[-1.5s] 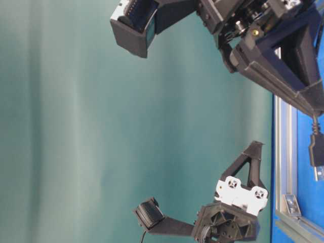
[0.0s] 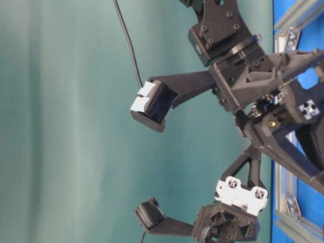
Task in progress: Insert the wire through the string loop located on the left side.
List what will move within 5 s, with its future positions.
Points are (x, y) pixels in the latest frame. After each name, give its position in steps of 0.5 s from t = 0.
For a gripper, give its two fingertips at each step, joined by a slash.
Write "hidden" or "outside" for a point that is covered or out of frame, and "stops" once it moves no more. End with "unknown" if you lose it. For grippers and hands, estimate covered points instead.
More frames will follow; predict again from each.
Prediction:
left gripper: (259, 142)/(257, 141) (259, 142)/(257, 141) (259, 142)/(257, 141) (259, 142)/(257, 141) (259, 142)/(257, 141) (259, 142)/(257, 141) (259, 149)/(256, 148) (257, 188)/(255, 187) (255, 227)/(253, 226) outside outside

